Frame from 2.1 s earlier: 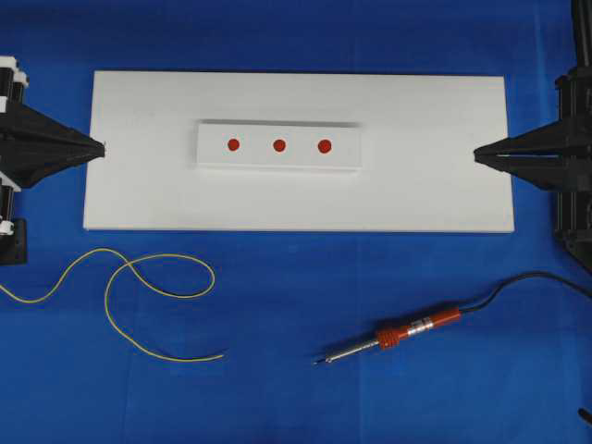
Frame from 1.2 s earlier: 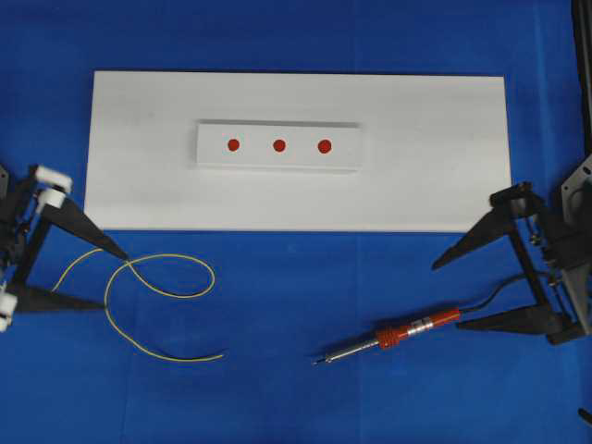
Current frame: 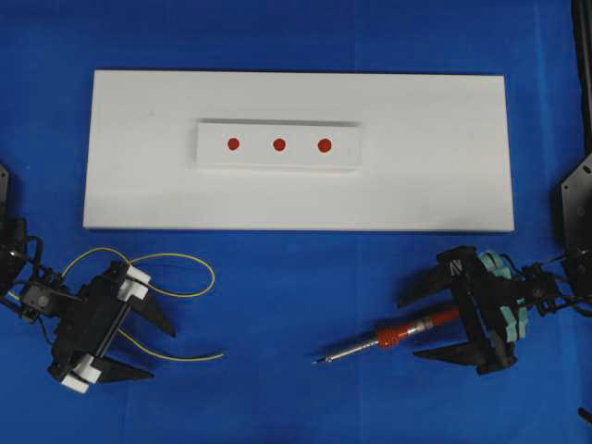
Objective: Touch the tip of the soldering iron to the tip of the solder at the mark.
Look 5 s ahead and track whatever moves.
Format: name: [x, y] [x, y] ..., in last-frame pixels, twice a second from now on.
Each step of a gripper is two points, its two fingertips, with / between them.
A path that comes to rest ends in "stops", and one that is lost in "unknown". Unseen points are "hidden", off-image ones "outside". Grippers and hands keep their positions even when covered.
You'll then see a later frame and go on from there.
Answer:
red-handled soldering iron: [390, 338] [391, 340] [390, 341] [389, 324] [379, 246] [372, 177] [368, 151] [365, 134] [357, 135] [324, 141] [306, 145]
yellow solder wire: [126, 296] [127, 296] [127, 299] [127, 295] [131, 259] [129, 227] [124, 219] [121, 214] stops
robot's left gripper: [170, 336]/[144, 381] [157, 355]/[154, 360] [159, 364]/[156, 369] [146, 369]/[143, 375] [188, 261]/[188, 266] [205, 171]/[206, 176] [193, 163]/[195, 167] [196, 172]/[198, 176] stops
robot's right gripper: [420, 357]/[405, 304] [412, 338]/[409, 331] [412, 341]/[409, 333] [420, 343]/[416, 334] [397, 244]/[397, 236] [391, 153]/[393, 146] [390, 146]/[392, 139] [381, 144]/[383, 137] [377, 144]/[379, 137] [332, 150]/[334, 143] [321, 153]/[322, 146]

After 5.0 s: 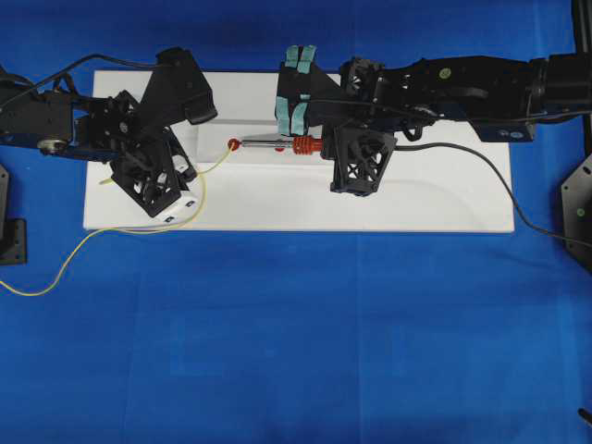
red-handled soldering iron: [306, 145] [307, 146] [307, 146] [307, 146] [307, 146] [307, 147] [321, 140] [366, 130] [369, 129] [375, 132] [371, 135]
yellow solder wire: [122, 214] [122, 214] [122, 214] [122, 214] [122, 214] [115, 212] [110, 212] [111, 212] [130, 214] [138, 210] [138, 210]
robot's left gripper: [195, 171]/[197, 176] [194, 172]/[196, 176] [194, 172]/[197, 176] [194, 172]/[196, 176] [192, 172]/[194, 176] [158, 179]/[160, 183] [150, 179]/[152, 183] [155, 180]/[157, 184] [230, 183]/[232, 187] [249, 170]/[251, 174] [248, 171]/[250, 175]
robot's right gripper: [321, 153]/[322, 146] [322, 155]/[323, 148] [322, 155]/[323, 148] [322, 155]/[324, 148] [322, 155]/[323, 148] [322, 155]/[323, 148] [340, 146]/[342, 139] [383, 140]/[385, 133] [386, 140]/[388, 133] [391, 143]/[393, 136] [390, 144]/[392, 136]

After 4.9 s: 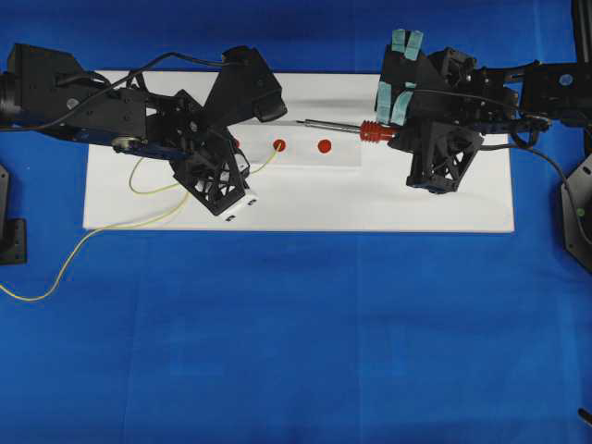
red-handled soldering iron: [374, 131] [362, 150] [356, 153] [352, 152] [352, 152] [352, 152] [352, 152] [352, 152] [356, 148] [383, 143] [405, 145]
yellow solder wire: [138, 210] [138, 210] [138, 210] [138, 210] [138, 210] [138, 210] [137, 211] [128, 214] [120, 216] [120, 216] [128, 215]
robot's left gripper: [248, 171]/[251, 175] [248, 174]/[251, 178] [248, 175]/[251, 179] [247, 175]/[249, 180] [247, 175]/[249, 179] [247, 175]/[249, 179] [247, 175]/[249, 180] [216, 179]/[219, 183] [194, 175]/[196, 179] [194, 175]/[196, 180] [222, 174]/[225, 178]
robot's right gripper: [390, 143]/[392, 135] [377, 159]/[379, 152] [374, 161]/[376, 154] [371, 161]/[372, 153] [371, 160]/[373, 153] [371, 161]/[373, 153] [371, 161]/[373, 153] [371, 160]/[373, 153] [371, 160]/[372, 153] [411, 156]/[413, 148] [422, 157]/[424, 150]

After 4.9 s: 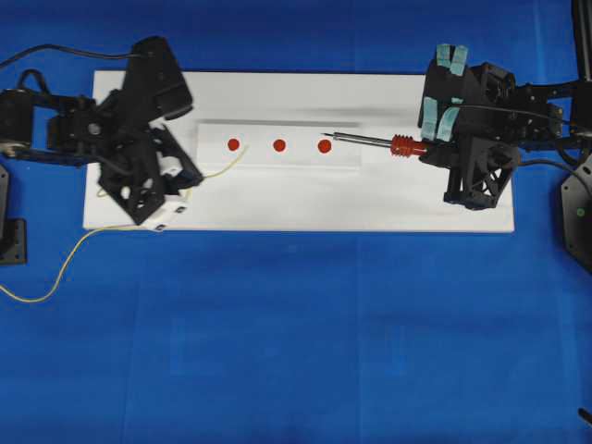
yellow solder wire: [123, 216] [154, 211] [156, 210] stops
robot's left gripper: [208, 174]/[210, 178] [282, 179]/[284, 184] [292, 176]/[295, 180] stops

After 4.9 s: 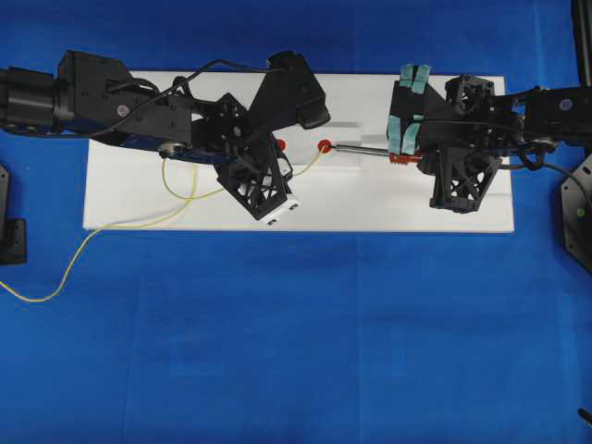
red-handled soldering iron: [401, 155] [401, 155] [401, 155] [400, 155] [401, 154] [415, 146] [450, 153] [431, 227] [411, 309] [396, 326] [392, 333]
yellow solder wire: [160, 208] [160, 208] [160, 208] [148, 210] [138, 212] [133, 215] [127, 227] [129, 268] [125, 309] [126, 303] [126, 301]
robot's left gripper: [293, 173]/[295, 178] [293, 174]/[295, 178] [293, 174]/[295, 178] [281, 170]/[283, 175] [234, 173]/[236, 178] [227, 182]/[229, 186] [212, 189]/[213, 194] [169, 312]/[169, 318] [173, 373]/[172, 378] [180, 361]/[179, 366] [184, 342]/[176, 384]
robot's right gripper: [420, 165]/[422, 157] [420, 165]/[422, 158] [420, 165]/[422, 158] [419, 164]/[421, 157] [418, 164]/[420, 157] [437, 156]/[439, 148] [468, 155]/[470, 148] [452, 251]/[452, 242] [427, 315]/[426, 307] [411, 336]/[410, 328] [412, 348]/[409, 318]

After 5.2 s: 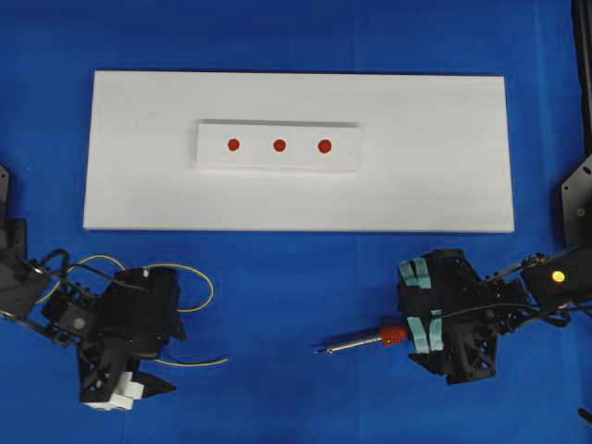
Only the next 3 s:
robot's left gripper: [183, 334]/[171, 393] [168, 276]/[152, 338] [107, 201]/[85, 270] [61, 177]/[44, 241] stops
robot's right gripper: [411, 365]/[404, 305] [420, 299]/[414, 234] [493, 226]/[491, 155] [501, 216]/[501, 154] [490, 216]/[491, 156] stops

